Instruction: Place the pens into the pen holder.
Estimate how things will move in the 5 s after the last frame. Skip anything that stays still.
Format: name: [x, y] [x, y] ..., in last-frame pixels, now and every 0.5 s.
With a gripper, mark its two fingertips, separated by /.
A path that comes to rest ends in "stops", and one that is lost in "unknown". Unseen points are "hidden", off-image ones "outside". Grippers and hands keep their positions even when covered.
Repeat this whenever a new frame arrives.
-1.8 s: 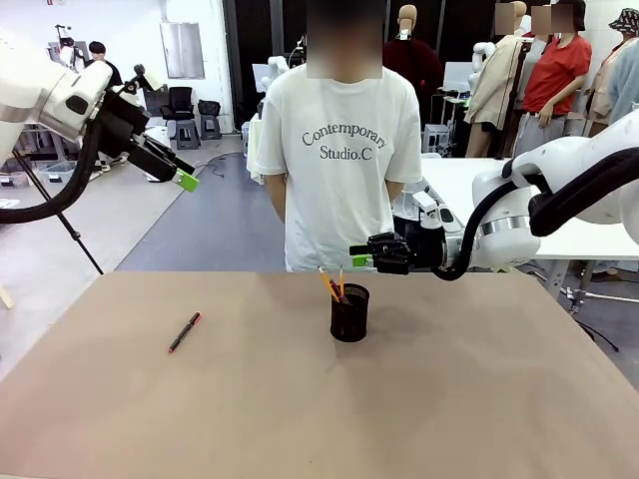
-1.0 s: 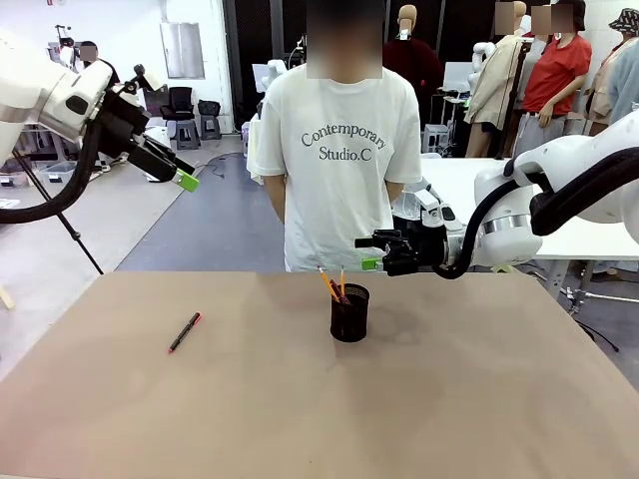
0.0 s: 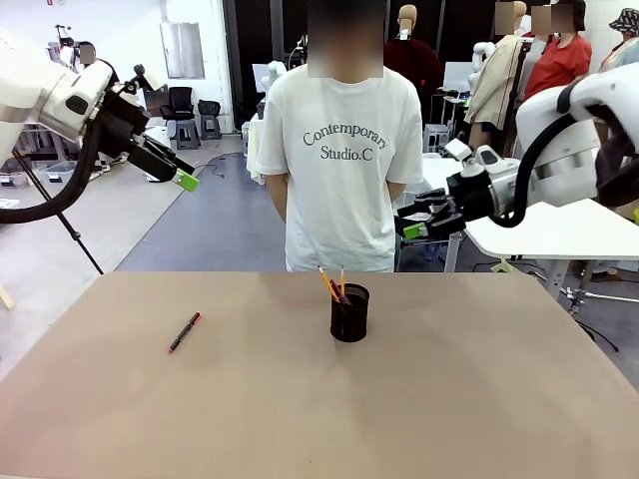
robot's left gripper: [195, 186]/[192, 172] [195, 186]/[192, 172] [195, 186]/[192, 172] [195, 186]/[192, 172] [195, 186]/[192, 172] [195, 186]/[192, 172] [195, 186]/[192, 172] [177, 203]/[164, 192] [155, 233]/[135, 220] [157, 262]/[138, 241] [162, 265]/[144, 244]
robot's right gripper: [400, 213]/[406, 231] [437, 195]/[438, 210] [465, 169]/[468, 181] [469, 165]/[473, 176] stops

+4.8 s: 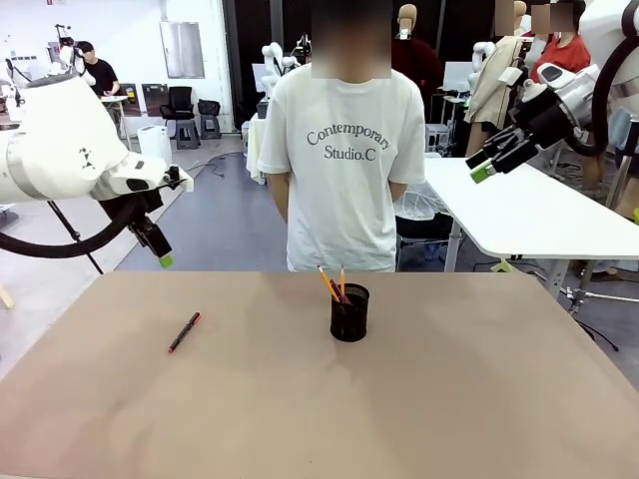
robot's left gripper: [167, 264]/[148, 244] [162, 266]/[143, 245] [168, 291]/[151, 269] [179, 312]/[153, 294] [180, 314]/[154, 296] [177, 319]/[150, 302] [187, 324]/[159, 309] [202, 325]/[172, 316] [204, 327]/[174, 319] [200, 326]/[181, 320] [194, 323]/[190, 322]

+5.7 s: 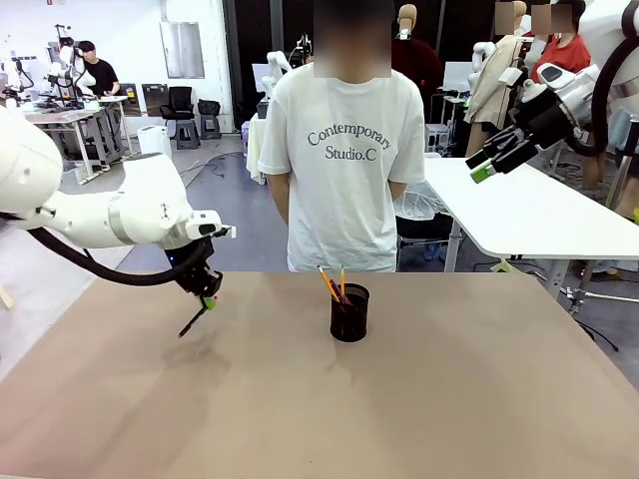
black pen with red ends: [198, 316] [225, 285] [226, 277] [233, 277] [267, 261] [296, 228] [295, 228] [305, 238] [318, 245] [332, 248] [345, 250]
robot's left gripper: [208, 310]/[204, 309] [238, 270]/[236, 270] [236, 263]/[236, 263] [244, 262]/[244, 262] [270, 253]/[272, 250] [295, 216]/[296, 212] [295, 217]/[296, 213] [297, 219]/[298, 216] [320, 242]/[322, 238] [333, 247]/[335, 243] [344, 241]/[346, 236]

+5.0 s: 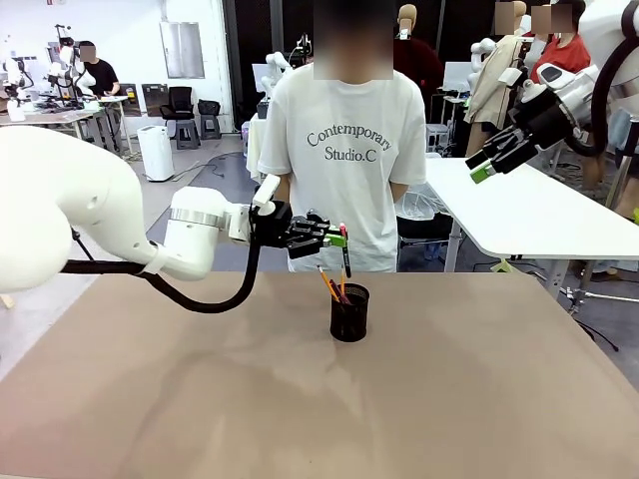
black pen with red ends: [345, 250] [351, 259] [348, 297] [349, 310] stops
robot's left gripper: [344, 241]/[346, 236] [350, 247]/[351, 243] [350, 253]/[354, 244] [344, 258]/[354, 236] [341, 262]/[355, 237] [342, 262]/[355, 237] [329, 263]/[345, 239] [299, 235]/[306, 216] [256, 202]/[252, 182] [219, 188]/[219, 170] [206, 173]/[207, 156]

